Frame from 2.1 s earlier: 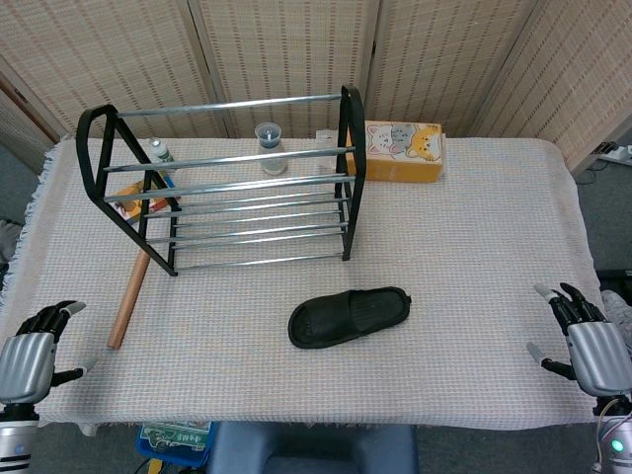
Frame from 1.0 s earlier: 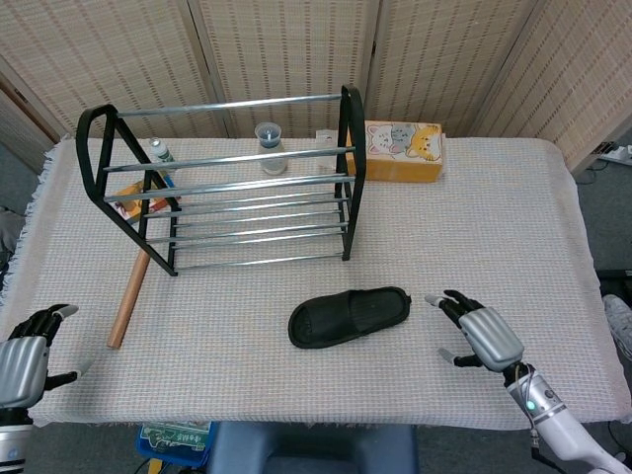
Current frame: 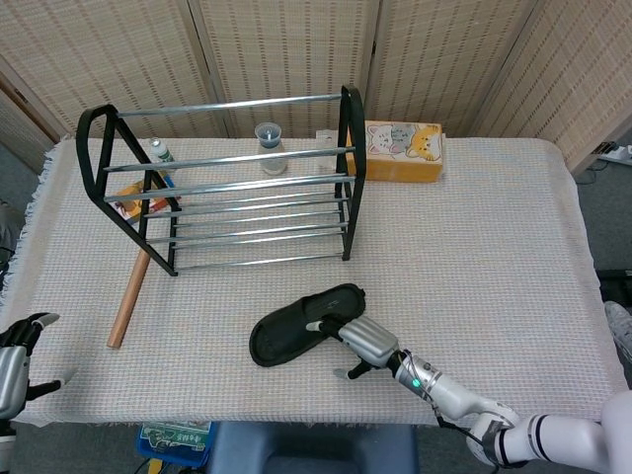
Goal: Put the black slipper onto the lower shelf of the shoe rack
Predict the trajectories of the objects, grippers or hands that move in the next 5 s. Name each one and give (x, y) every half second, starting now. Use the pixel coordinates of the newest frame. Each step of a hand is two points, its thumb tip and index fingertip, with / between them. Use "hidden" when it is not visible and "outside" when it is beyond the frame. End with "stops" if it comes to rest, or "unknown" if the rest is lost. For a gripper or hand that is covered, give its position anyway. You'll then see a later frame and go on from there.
black slipper: (306, 325) (264, 334) (255, 336) (255, 336) (255, 336) (255, 336) (263, 333) (275, 327) (277, 327) (275, 330) (258, 334)
left robot hand: (76, 369)/(59, 316) (73, 367)/(57, 313) (99, 361)/(91, 308) (163, 358)/(177, 311) (198, 354)/(228, 315) (203, 343)/(244, 313) (219, 347)/(266, 311) (249, 348)/(293, 305) (246, 345)/(287, 307) (243, 350)/(275, 320) (236, 351)/(261, 320)
right robot hand: (334, 371)/(307, 327) (296, 372)/(265, 329) (321, 352)/(290, 308) (394, 333)/(369, 282) (437, 337)/(418, 282) (450, 343)/(434, 287) (456, 343)/(442, 286) (459, 343)/(447, 285) (463, 342)/(453, 285) stops

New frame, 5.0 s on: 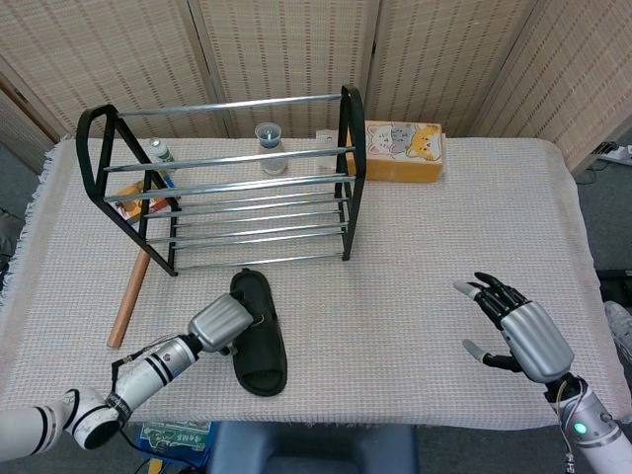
black slipper: (258, 334) (246, 320) (254, 321) (254, 321) (254, 324) (259, 344) (256, 358) (256, 358) (256, 358) (257, 351) (258, 333)
left robot hand: (236, 351)/(261, 320) (236, 349)/(254, 309) (232, 348)/(264, 286) (224, 331)/(260, 282) (220, 340)/(255, 298) (217, 366)/(254, 323) (211, 350)/(251, 299) (206, 364)/(245, 315) (215, 369)/(253, 323) (226, 364)/(256, 319) (234, 352)/(253, 304)
right robot hand: (463, 341)/(453, 283) (466, 341)/(457, 283) (467, 341)/(459, 282) (469, 341)/(462, 282) (471, 341)/(464, 282) (471, 341)/(464, 282) (470, 341)/(463, 282) (471, 340)/(464, 281) (473, 340)/(467, 281) (476, 339)/(471, 280) (478, 338)/(474, 279)

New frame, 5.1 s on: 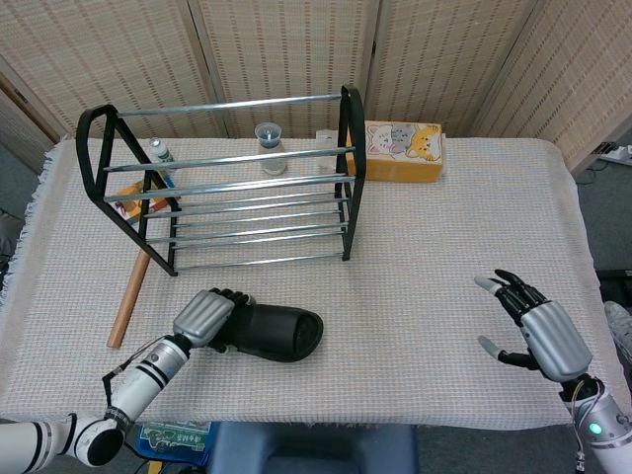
black slipper: (259, 329) (253, 294) (251, 271) (249, 259) (248, 249) (248, 240) (246, 239) (246, 239) (246, 239) (246, 239) (250, 242)
left robot hand: (235, 350)/(253, 301) (240, 319)/(245, 270) (243, 297)/(241, 249) (241, 285)/(237, 238) (240, 276)/(235, 229) (240, 267)/(233, 219) (237, 270)/(229, 217) (225, 276)/(220, 220) (211, 285)/(209, 231) (212, 296)/(216, 245) (224, 308)/(234, 258)
right robot hand: (479, 338)/(474, 278) (479, 339)/(475, 280) (481, 340)/(477, 281) (484, 341)/(481, 282) (487, 341)/(485, 282) (491, 341)/(489, 281) stops

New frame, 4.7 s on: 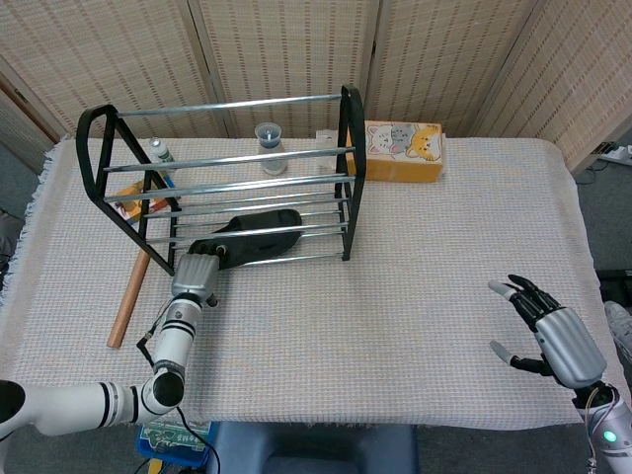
black slipper: (246, 239) (253, 245) (256, 247) (256, 248) (256, 248) (256, 248) (258, 247) (272, 239) (283, 237) stops
left robot hand: (215, 301)/(223, 251) (229, 312)/(240, 262) (232, 305)/(242, 255) (232, 303)/(248, 251) (203, 324)/(225, 271) (176, 335)/(195, 280) (188, 327)/(202, 275) (217, 334)/(236, 282) (245, 335)/(267, 283) (265, 334)/(289, 281) (268, 331)/(293, 277)
right robot hand: (491, 343)/(489, 282) (493, 343)/(492, 283) (495, 343)/(494, 283) (494, 343)/(493, 283) (494, 343)/(493, 283) (492, 342)/(490, 282) (495, 343)/(493, 283) (497, 344)/(496, 284) (499, 344)/(500, 284) (503, 344)/(504, 284) (505, 342)/(507, 283)

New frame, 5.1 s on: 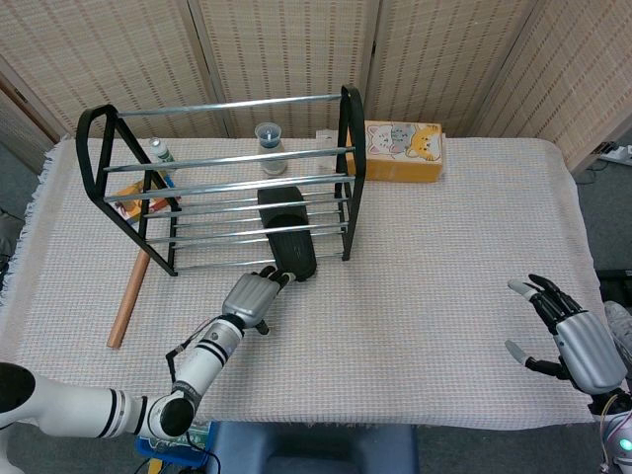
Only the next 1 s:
left robot hand: (269, 331)/(293, 276) (216, 342)/(240, 280) (128, 337)/(131, 268)
right robot hand: (506, 342)/(508, 282) (515, 344)/(519, 283) (526, 342)/(530, 282)

